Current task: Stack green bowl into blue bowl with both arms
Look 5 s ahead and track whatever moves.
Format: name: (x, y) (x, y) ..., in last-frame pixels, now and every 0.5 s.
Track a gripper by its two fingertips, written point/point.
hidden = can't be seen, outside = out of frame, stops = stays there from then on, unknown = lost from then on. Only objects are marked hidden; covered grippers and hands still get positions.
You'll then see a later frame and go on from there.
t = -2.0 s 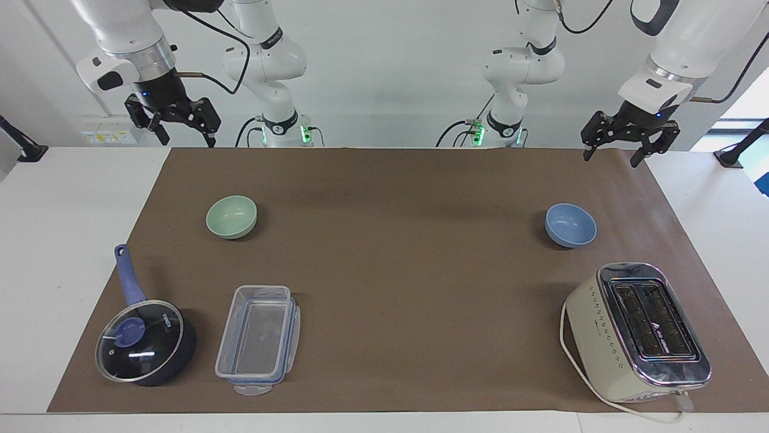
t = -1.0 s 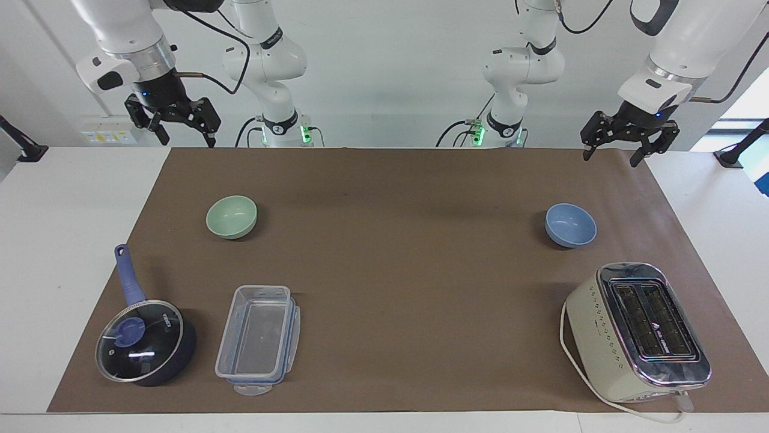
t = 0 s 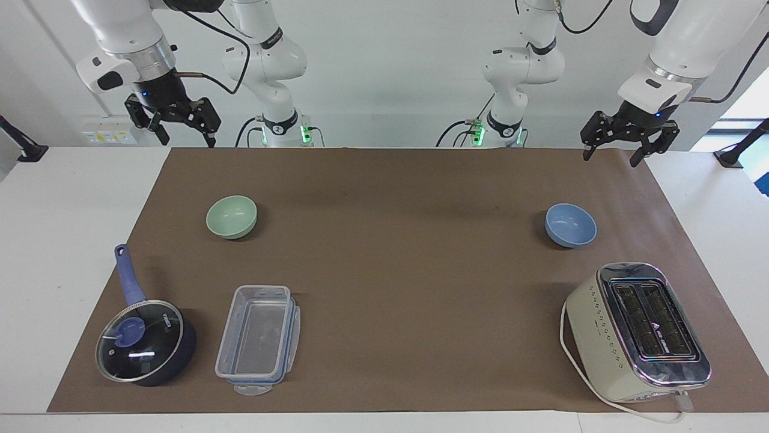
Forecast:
blue bowl: (571, 225) (571, 225) (571, 225) (571, 225) (571, 225) (571, 225) (571, 225) (573, 225) (574, 215) (544, 202) (475, 209)
robot's left gripper: (588, 158)/(632, 163) (588, 158)/(632, 163) (592, 160)/(634, 165) (588, 180)/(626, 186) (596, 201)/(629, 208) (594, 223)/(622, 229) (584, 229)/(604, 233) (590, 232)/(592, 233) (591, 224)/(592, 225) (560, 214)/(561, 214) (494, 221)/(495, 221)

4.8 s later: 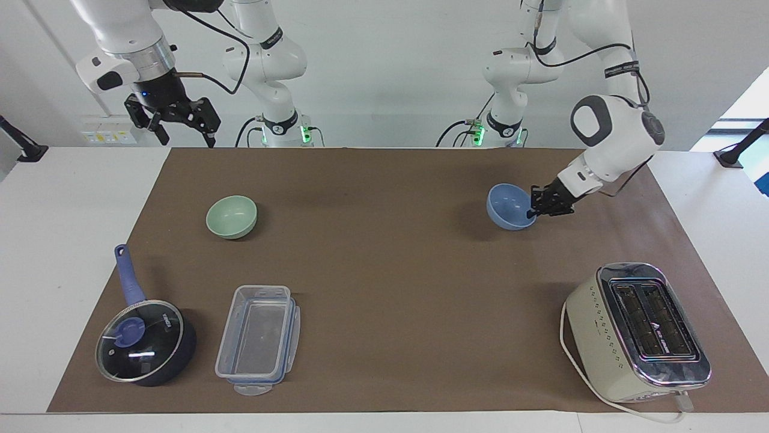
blue bowl: (511, 207) (427, 213) (398, 210) stops
robot's left gripper: (527, 218)/(529, 218) (445, 220)/(446, 220) (412, 215)/(414, 216) (420, 215)/(421, 215) (418, 214)/(441, 218) (474, 205)/(507, 211) (537, 194)/(576, 201) (579, 186)/(620, 192) (590, 187)/(632, 193) (588, 177)/(630, 183) (592, 173)/(635, 178)
robot's right gripper: (167, 142)/(211, 145) (167, 142)/(211, 145) (167, 142)/(210, 145) (167, 142)/(210, 145) (167, 142)/(210, 145) (166, 142)/(209, 145) (164, 146)/(208, 147) (163, 160)/(205, 162) (162, 197)/(201, 197) (181, 222)/(215, 218) (189, 223)/(220, 218)

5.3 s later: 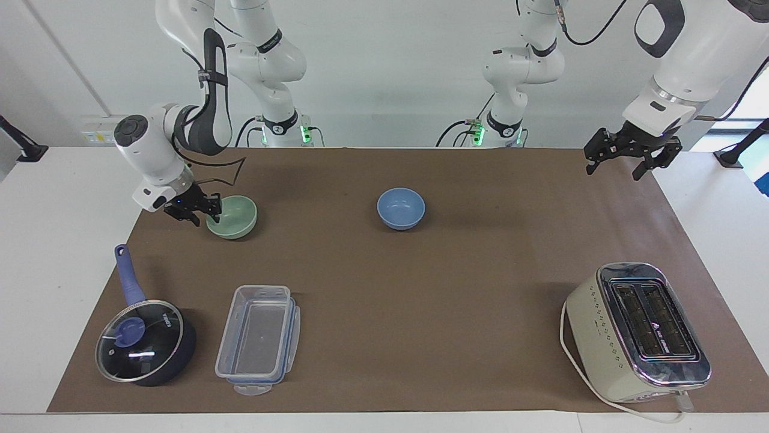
green bowl: (231, 216) (230, 218) (225, 203) (248, 190) (305, 191) (367, 193) (395, 197) (400, 197) stops
robot's right gripper: (198, 224)/(217, 221) (205, 224)/(207, 223) (196, 208)/(198, 207) (221, 195)/(223, 194) (274, 193)/(276, 192) (340, 193)/(342, 193) (375, 197)/(376, 197) stops

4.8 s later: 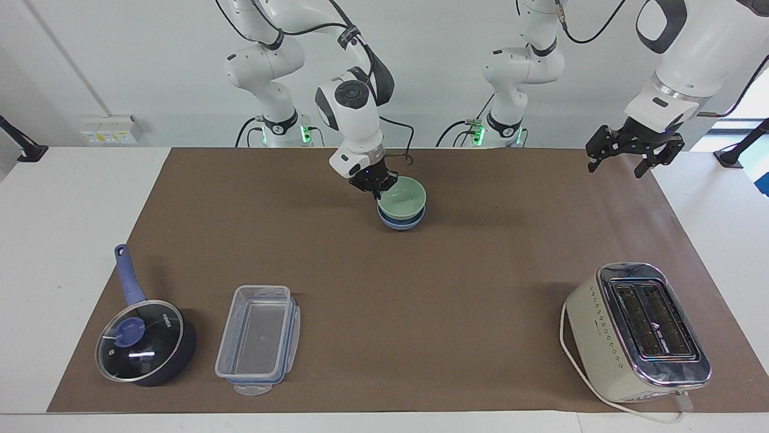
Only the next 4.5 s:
robot's right gripper: (377, 198)/(379, 198) (377, 200)/(378, 200) (373, 200)/(381, 200) (358, 202)/(387, 202) (317, 208)/(352, 210) (268, 197)/(306, 199) (236, 179)/(276, 182) (191, 147)/(232, 151) (178, 146)/(217, 152) (171, 146)/(210, 153)

